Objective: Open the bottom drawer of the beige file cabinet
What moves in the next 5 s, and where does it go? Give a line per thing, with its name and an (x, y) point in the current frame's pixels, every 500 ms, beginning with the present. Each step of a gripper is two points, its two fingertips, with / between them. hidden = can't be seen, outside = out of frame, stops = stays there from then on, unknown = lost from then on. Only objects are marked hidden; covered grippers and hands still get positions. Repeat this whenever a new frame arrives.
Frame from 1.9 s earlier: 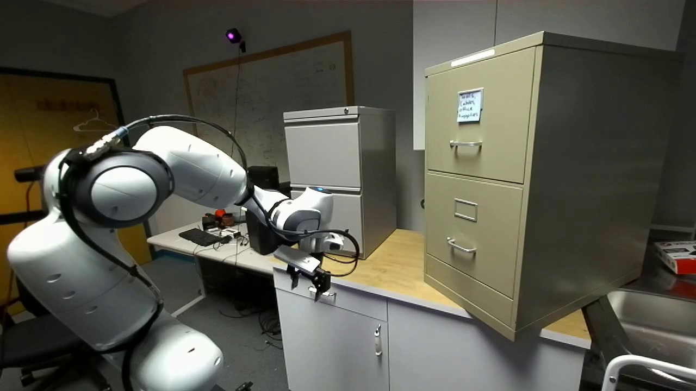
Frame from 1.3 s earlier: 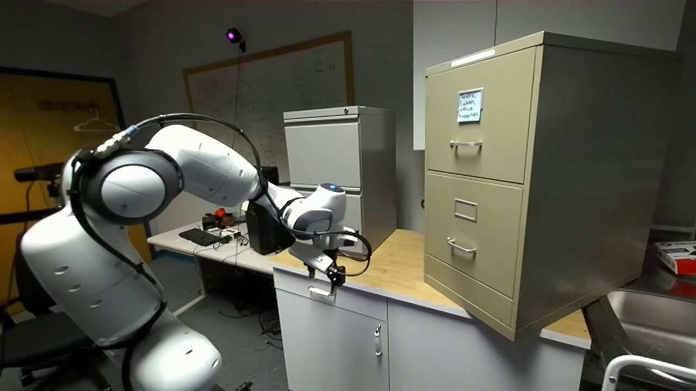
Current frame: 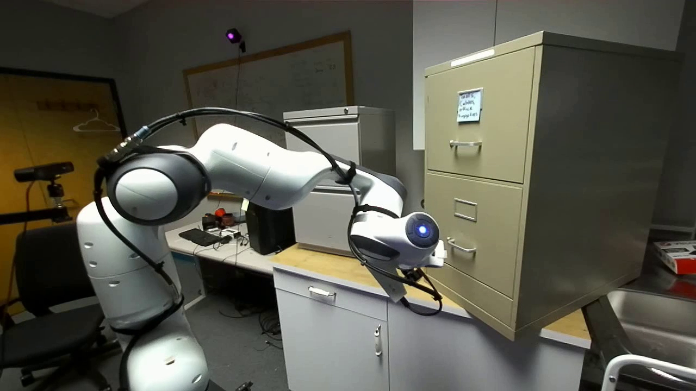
gripper: (404, 277)/(386, 254) (417, 283)/(399, 257) (407, 284)/(390, 259) (424, 277)/(406, 252) (449, 262)/(432, 235) (463, 256)/(447, 229) (477, 268)/(464, 240) (481, 266)/(470, 238) (474, 267)/(464, 240) (466, 263)/(460, 246) (462, 252)/(460, 247)

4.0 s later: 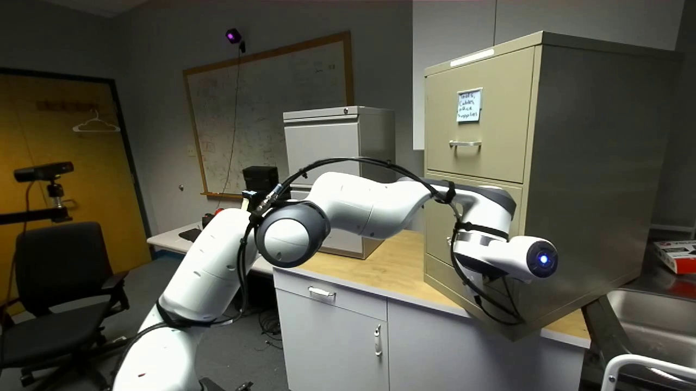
beige file cabinet drawer: (471, 228) (471, 228) (471, 228) (471, 228) (466, 235) (459, 242) (451, 247) (447, 250) (444, 251) (441, 253) (437, 254)
gripper: (474, 267)/(464, 240) (466, 263)/(460, 246) (462, 252)/(460, 247) (459, 253)/(458, 252) (447, 258)/(447, 258) (428, 265)/(428, 265) (407, 272)/(407, 272) (395, 278)/(395, 277) (394, 297)/(388, 277) (396, 308)/(386, 275) (391, 310)/(380, 277)

